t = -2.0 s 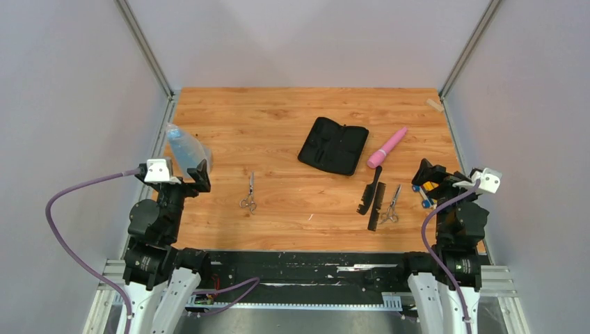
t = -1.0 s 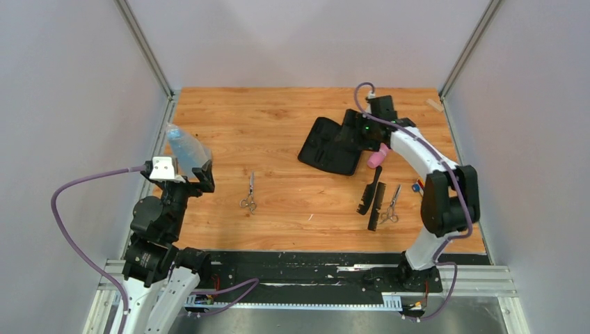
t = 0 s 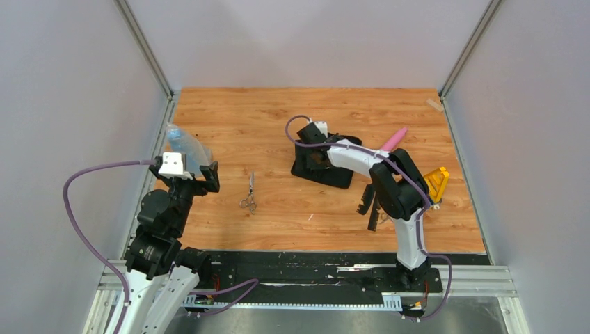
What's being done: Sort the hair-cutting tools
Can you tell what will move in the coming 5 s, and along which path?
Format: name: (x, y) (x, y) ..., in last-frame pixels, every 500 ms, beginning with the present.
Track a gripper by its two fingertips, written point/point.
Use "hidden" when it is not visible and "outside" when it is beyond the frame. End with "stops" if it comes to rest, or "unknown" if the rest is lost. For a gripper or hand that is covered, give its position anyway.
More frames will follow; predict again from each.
black zippered tool case: (325, 161) (310, 197) (304, 212) stops
robot's left gripper: (186, 159)/(216, 160) (187, 159)/(217, 160) (190, 159)/(220, 161) (197, 161)/(225, 161) (219, 195)/(242, 192) (239, 192)/(254, 191) (248, 188)/(256, 188) (253, 188)/(254, 188) (250, 185)/(250, 185) (242, 184)/(258, 181) (245, 194)/(258, 192)
robot's right gripper: (303, 168)/(328, 167) (284, 221)/(306, 208) (290, 212)/(316, 200) (339, 187)/(367, 194) (340, 188)/(367, 197) (339, 191)/(366, 198) (338, 191)/(365, 197) (335, 188)/(362, 195) (318, 186)/(343, 190) (302, 188)/(326, 190) (303, 190)/(327, 192)

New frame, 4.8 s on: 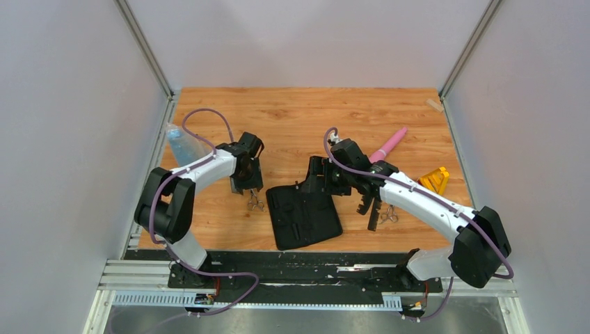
silver scissors: (253, 195) (253, 195) (253, 195) (249, 198) (249, 198) (252, 197) (251, 197) (250, 197) (251, 196) (249, 186) (255, 180)
robot's left gripper: (244, 193)/(258, 190) (246, 193)/(256, 191) (247, 189)/(254, 187) (247, 189)/(249, 188) (246, 186)/(246, 186) (240, 195)/(250, 191) (245, 203)/(251, 202) (248, 205)/(250, 205) (249, 202)/(249, 202) (250, 190)/(250, 190) (261, 186)/(261, 186)
robot's right gripper: (303, 189)/(327, 191) (304, 192)/(328, 194) (304, 193)/(329, 194) (296, 198)/(319, 197) (281, 196)/(303, 193) (276, 197)/(298, 194) (278, 200)/(299, 197) (278, 200)/(300, 198) (272, 200)/(293, 197) (263, 198)/(281, 194) (260, 195)/(269, 193)

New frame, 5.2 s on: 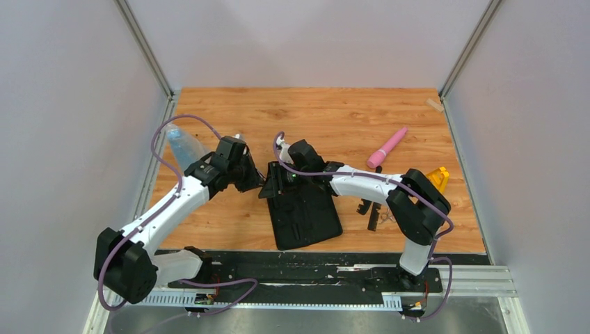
black zippered tool case: (304, 212) (304, 212) (304, 212) (304, 212) (306, 212) (303, 201) (295, 192) stops
silver scissors: (259, 178) (267, 180) (286, 179) (307, 172) (311, 174) (311, 178) (308, 194) (307, 217) (305, 220) stops
robot's left gripper: (265, 183)/(265, 183) (267, 181)/(267, 181) (255, 184)/(272, 175) (262, 186)/(278, 185) (272, 188)/(281, 191) (273, 191)/(273, 191) (259, 183)/(259, 183) stops
robot's right gripper: (260, 195)/(266, 194) (262, 196)/(263, 195) (284, 197)/(285, 197) (304, 196)/(306, 196) (308, 196)/(309, 196) (308, 199)/(309, 199) (306, 217)/(307, 217) (311, 237)/(312, 237) (309, 240)/(310, 240) (304, 240)/(305, 240) (301, 236)/(302, 236)

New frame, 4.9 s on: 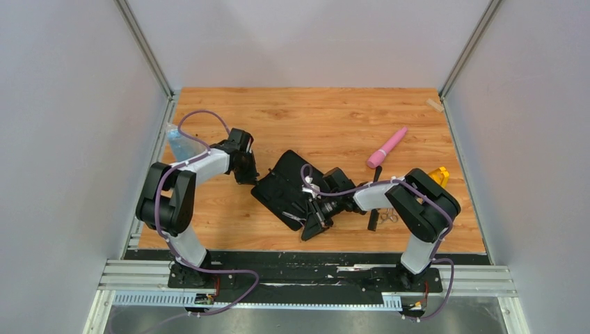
silver scissors: (301, 221) (301, 217) (301, 213) (301, 211) (300, 207) stops
robot's right gripper: (302, 237)/(302, 238) (298, 230)/(304, 230) (311, 223)/(325, 222) (320, 222)/(329, 221) (319, 216)/(323, 216) (325, 211)/(327, 210) (317, 209)/(325, 207) (306, 210)/(314, 210) (308, 213)/(311, 213) (315, 211)/(317, 210) (323, 215)/(325, 214)

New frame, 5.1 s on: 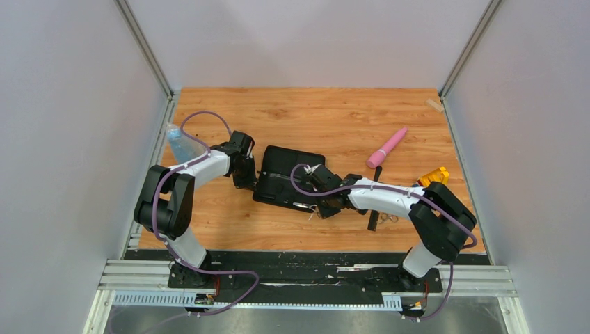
silver scissors: (303, 207) (296, 204) (293, 203) (291, 202) (289, 201) (289, 201) (289, 201) (289, 201) (289, 200) (290, 196) (292, 193)
robot's left gripper: (254, 189)/(254, 189) (254, 189)/(254, 189) (255, 190)/(255, 190) (255, 190)/(255, 190) (256, 190)/(256, 190) (256, 190)/(256, 190) (256, 190)/(256, 190) (256, 190)/(256, 190) (256, 190)/(256, 190) (255, 198)/(255, 198) (233, 196)/(257, 193)
robot's right gripper: (323, 215)/(324, 214) (313, 210)/(315, 209) (307, 209)/(309, 208) (305, 209)/(307, 209) (296, 207)/(298, 206) (296, 207)/(302, 204) (297, 206)/(303, 203) (299, 205)/(300, 204) (298, 203)/(299, 203) (304, 183)/(317, 179) (382, 183)/(398, 191)

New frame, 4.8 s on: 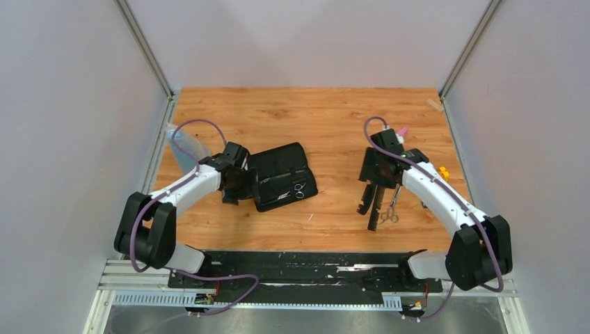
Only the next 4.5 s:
silver scissors: (392, 206) (392, 206) (392, 205) (384, 194) (343, 170) (326, 168) (320, 168) (298, 169) (265, 172) (259, 183)
straight black comb: (376, 207) (376, 207) (375, 204) (370, 192) stops
robot's left gripper: (239, 203)/(259, 200) (219, 176)/(245, 175) (210, 175)/(238, 175) (237, 173)/(262, 174) (278, 173)/(297, 175) (298, 177)/(312, 179) (309, 179)/(315, 179) (304, 178)/(304, 178) (256, 182)/(256, 182) (250, 192)/(250, 192)
robot's right gripper: (363, 180)/(379, 184) (387, 197)/(399, 205) (393, 203)/(395, 205) (392, 187)/(395, 189) (346, 162)/(349, 163) (326, 158)/(328, 160) (321, 162)/(323, 164) (317, 163)/(324, 169) (314, 177)/(325, 179) (316, 186)/(319, 185)

